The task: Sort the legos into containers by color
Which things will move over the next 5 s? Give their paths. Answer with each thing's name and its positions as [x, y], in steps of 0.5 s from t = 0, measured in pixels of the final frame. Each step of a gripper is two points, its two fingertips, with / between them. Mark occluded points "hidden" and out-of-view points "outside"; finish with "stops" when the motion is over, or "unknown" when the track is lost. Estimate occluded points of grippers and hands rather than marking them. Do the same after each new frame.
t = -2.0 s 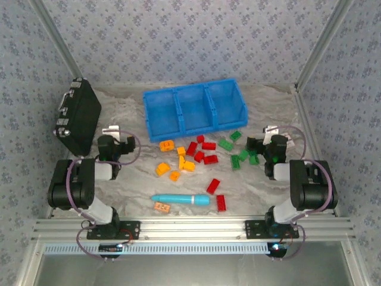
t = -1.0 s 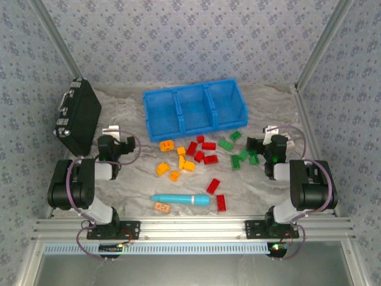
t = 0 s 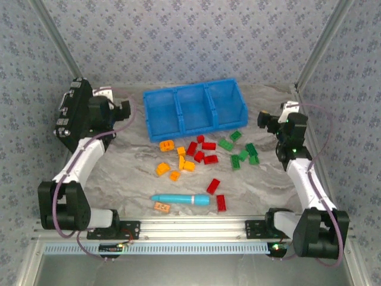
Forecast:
dark green rectangular brick: [251, 150] [251, 150] [251, 150] [252, 150] [253, 151] [253, 124] [238, 102] [223, 105] [218, 110] stops
robot's left gripper: [100, 106]/[123, 103] [110, 102]/[133, 102] [117, 104]/[139, 107] [117, 107]/[139, 111] [117, 107]/[139, 111] [112, 106]/[135, 111] [114, 110]/[137, 116] [110, 119]/[134, 126] [115, 120]/[138, 129] [117, 119]/[140, 131] [119, 124]/[142, 136]
robot's right gripper: [264, 113]/[286, 116] [246, 141]/[266, 146] [245, 143]/[262, 147] [245, 146]/[259, 149] [249, 147]/[256, 148] [253, 119]/[259, 120] [236, 89]/[241, 90] [218, 105]/[224, 104] [219, 104]/[228, 103] [235, 109]/[243, 111] [236, 119]/[249, 125]

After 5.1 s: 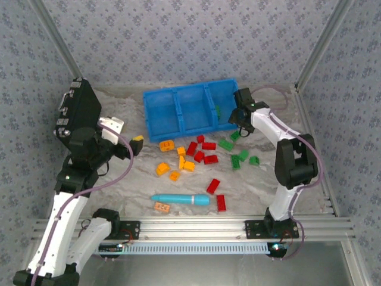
short dark green brick: [236, 136] [236, 136] hidden hidden hidden hidden hidden [227, 111] stops
robot's left gripper: [118, 125]/[140, 136] [115, 125]/[138, 136] [116, 125]/[139, 136] [119, 123]/[141, 133] [122, 114]/[145, 126] [127, 110]/[149, 124] [111, 100]/[138, 112] [100, 99]/[129, 107] [136, 108]/[157, 120] [158, 115]/[173, 129] [158, 114]/[174, 128]
robot's right gripper: [235, 121]/[248, 126] [232, 129]/[244, 135] [232, 136]/[242, 140] [236, 139]/[241, 140] [228, 115]/[234, 116] [224, 108]/[231, 109] [225, 111]/[235, 112] [238, 133]/[253, 135] [239, 154]/[252, 160] [239, 155]/[249, 160] [239, 150]/[245, 153]

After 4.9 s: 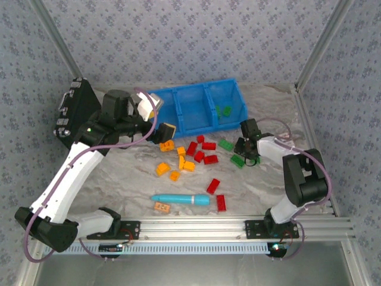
small green brick: hidden hidden [227, 110] [225, 115] [223, 119] [223, 120] hidden hidden hidden [223, 120] [223, 120]
light green rectangular brick: [226, 144] [226, 144] [226, 144] [226, 144] [226, 144] hidden [226, 145] [227, 145] [231, 144] [237, 137] [232, 113]
robot's left gripper: [158, 114]/[174, 128] [157, 116]/[173, 129] [152, 120]/[170, 133] [151, 123]/[169, 135] [154, 126]/[172, 136] [156, 131]/[173, 139] [157, 131]/[174, 139] [156, 133]/[174, 141] [157, 134]/[174, 142] [153, 133]/[171, 141] [149, 132]/[169, 139]
robot's right gripper: [239, 150]/[245, 153] [239, 136]/[244, 138] [227, 108]/[232, 110] [223, 110]/[232, 112] [229, 114]/[240, 115] [227, 148]/[242, 144] [221, 146]/[236, 140] [221, 143]/[232, 138] [225, 144]/[231, 141] [233, 133]/[239, 132] [230, 108]/[235, 107]

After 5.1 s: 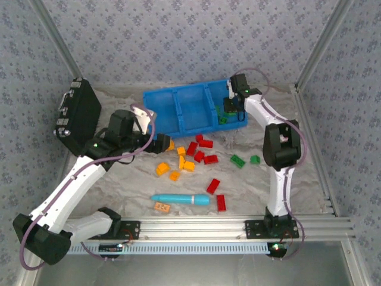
light green rectangular brick: [231, 108] [227, 113] [230, 117] stops
dark green rectangular brick: [238, 161] [238, 161] [238, 161] [238, 161] [238, 161] [238, 161] [239, 163] [237, 144] [232, 115] [228, 107] [229, 111]
robot's left gripper: [149, 131]/[168, 138] [150, 134]/[170, 140] [150, 135]/[169, 141] [151, 138]/[169, 145] [150, 143]/[168, 150] [148, 145]/[167, 152] [148, 147]/[166, 155] [145, 145]/[164, 153] stops
robot's right gripper: [228, 107]/[233, 107] [224, 106]/[233, 105] [231, 113]/[244, 112] [231, 159]/[249, 158] [229, 162]/[249, 160] [229, 159]/[247, 158] [234, 159]/[243, 159] [235, 148]/[242, 148] [229, 107]/[235, 107] [225, 101]/[232, 101] [232, 110]/[242, 110]

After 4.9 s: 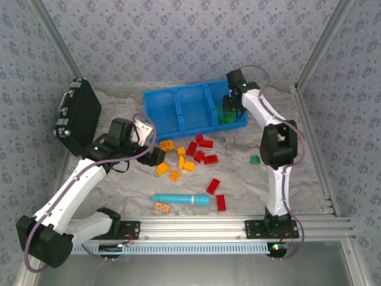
small green brick: [255, 160] [255, 160] [255, 160] [255, 160] hidden hidden hidden hidden [220, 108] stops
robot's right gripper: [228, 108]/[238, 107] [247, 150]/[264, 153] [252, 156]/[269, 161] [253, 159]/[265, 162] [253, 159]/[262, 162] [253, 155]/[261, 157] [235, 105]/[242, 107] [221, 103]/[230, 104] [224, 106]/[237, 107] [227, 142]/[241, 145] [214, 167]/[228, 173]

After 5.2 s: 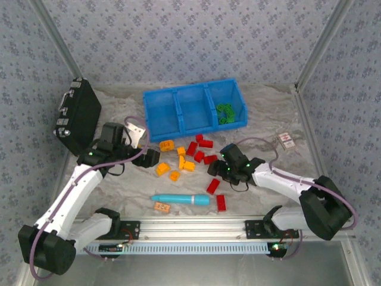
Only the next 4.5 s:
red rectangular brick: [213, 186] [215, 187] [217, 188] [207, 156] [196, 124] [192, 114] [193, 117] stops
robot's right gripper: [211, 171]/[225, 177] [209, 182]/[224, 187] [214, 184]/[224, 187] [213, 175]/[219, 177] [193, 106]/[198, 107] [190, 113]/[198, 112] [195, 115]/[206, 114] [216, 142]/[230, 144] [224, 153]/[236, 164] [216, 152]/[227, 164]

